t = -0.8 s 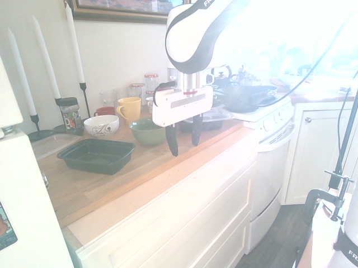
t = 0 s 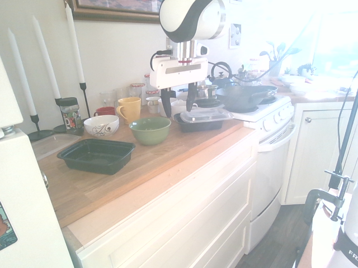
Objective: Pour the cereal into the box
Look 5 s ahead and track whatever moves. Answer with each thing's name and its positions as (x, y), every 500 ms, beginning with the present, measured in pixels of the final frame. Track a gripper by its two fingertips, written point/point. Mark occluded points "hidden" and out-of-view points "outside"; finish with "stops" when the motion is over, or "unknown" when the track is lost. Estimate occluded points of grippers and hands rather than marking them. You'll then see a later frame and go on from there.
green bowl: (150, 131) (150, 130) (150, 130) (150, 128) (150, 127) (146, 125) (141, 122) (133, 109) (121, 110) (112, 113) (106, 117)
tan cereal: hidden hidden hidden hidden hidden hidden hidden hidden hidden (112, 125) (106, 137)
robot gripper: (169, 117)/(189, 111) (160, 122)/(178, 116) (152, 127)/(168, 121) (150, 127)/(166, 122) (152, 126)/(165, 121) (153, 122)/(161, 118) (150, 116)/(157, 113) (143, 102)/(149, 100) (130, 101)/(135, 98) (118, 101)/(123, 97) (111, 101)/(117, 98)

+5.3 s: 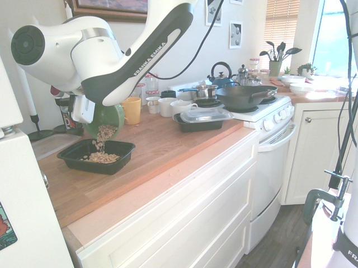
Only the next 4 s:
green bowl: (103, 118) (102, 121) (97, 117) (95, 115) (103, 113) (122, 108) (135, 111) (141, 119) (148, 126)
tan cereal: (102, 148) (100, 155) stops
robot gripper: (109, 103)/(115, 100) (109, 106)/(115, 103) (106, 103)/(111, 99) (102, 99)/(108, 96) (111, 100)/(116, 96) (132, 101)/(138, 98) (145, 105)/(153, 104) (152, 113)/(159, 112) (158, 120)/(165, 120)

